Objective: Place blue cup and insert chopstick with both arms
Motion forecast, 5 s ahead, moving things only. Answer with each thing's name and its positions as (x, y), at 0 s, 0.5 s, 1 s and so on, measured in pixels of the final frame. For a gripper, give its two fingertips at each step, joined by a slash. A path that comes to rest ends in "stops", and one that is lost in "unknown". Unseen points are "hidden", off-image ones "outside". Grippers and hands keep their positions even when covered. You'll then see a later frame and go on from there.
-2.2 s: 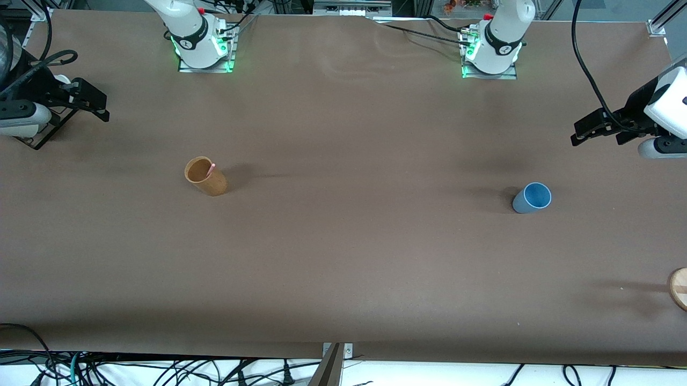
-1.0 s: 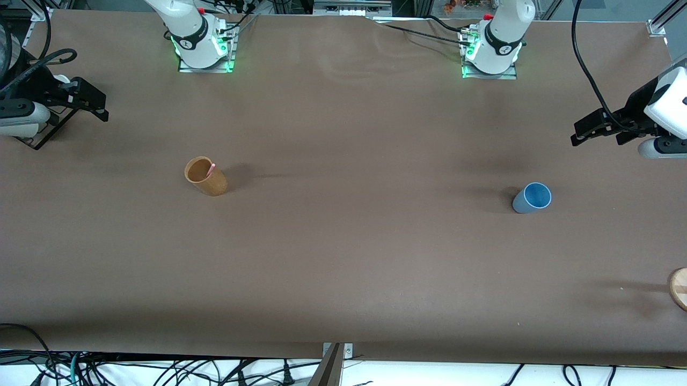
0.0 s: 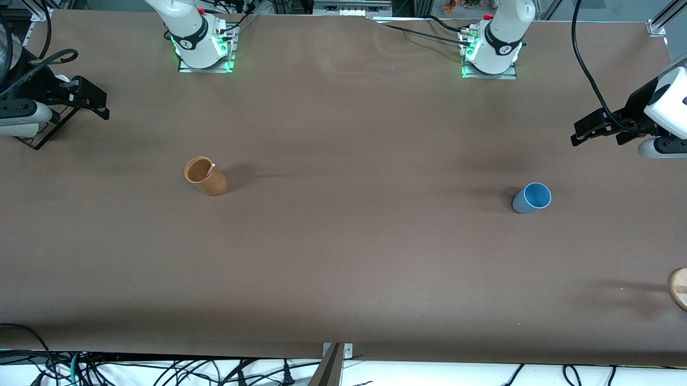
robot's left gripper: (574, 141)/(616, 140) (574, 141)/(616, 140) (574, 141)/(616, 140) (574, 141)/(616, 140) (566, 147)/(607, 147) (547, 184)/(585, 183) (565, 199)/(600, 202) (538, 198)/(569, 200) (535, 195)/(564, 198) (537, 199)/(547, 200) (538, 199)/(539, 199)
robot's right gripper: (61, 120)/(106, 116) (62, 118)/(107, 114) (69, 122)/(113, 117) (71, 123)/(115, 119) (82, 130)/(124, 125) (125, 153)/(161, 151) (163, 152)/(194, 152) (174, 152)/(204, 146) (181, 166)/(205, 142) (197, 174)/(216, 148) (205, 183)/(221, 158)

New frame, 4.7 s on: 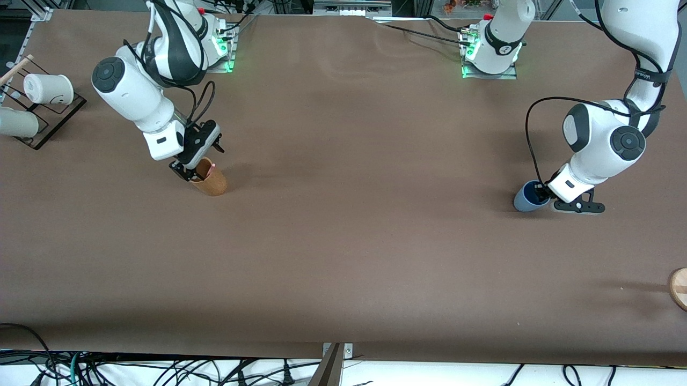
blue cup: (531, 196) (502, 198) (412, 191) hidden hidden hidden (330, 179) stops
pink chopstick: (209, 173) (209, 173) (209, 173) hidden (203, 169) (189, 159) (237, 149) (292, 145) (321, 158) (328, 173) (334, 185)
robot's left gripper: (540, 199)/(542, 199) (518, 202)/(520, 202) (412, 191)/(414, 191) (351, 182)/(353, 182) (339, 180)/(342, 180) (332, 178)/(357, 178) (391, 185)/(428, 188) (525, 181)/(565, 184) (561, 152)/(600, 154) (575, 140)/(618, 142) (560, 130)/(602, 133)
robot's right gripper: (202, 178)/(220, 153) (206, 184)/(221, 160) (212, 180)/(219, 167) (214, 175)/(216, 173) (207, 175)/(209, 172) (195, 162)/(197, 159) (225, 154)/(227, 151) (302, 151)/(305, 148) (327, 165)/(329, 163) (334, 174)/(336, 172) (331, 180)/(339, 172)

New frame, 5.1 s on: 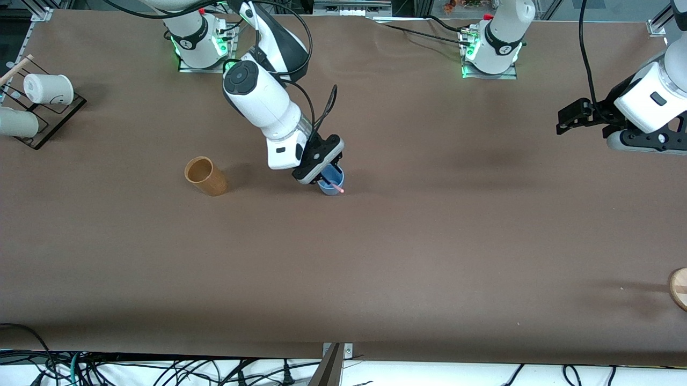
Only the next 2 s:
robot's right gripper: (328, 182)/(339, 172) (275, 180)/(306, 158) (169, 145)/(208, 131) (99, 135)/(139, 125) (86, 124)/(127, 115)

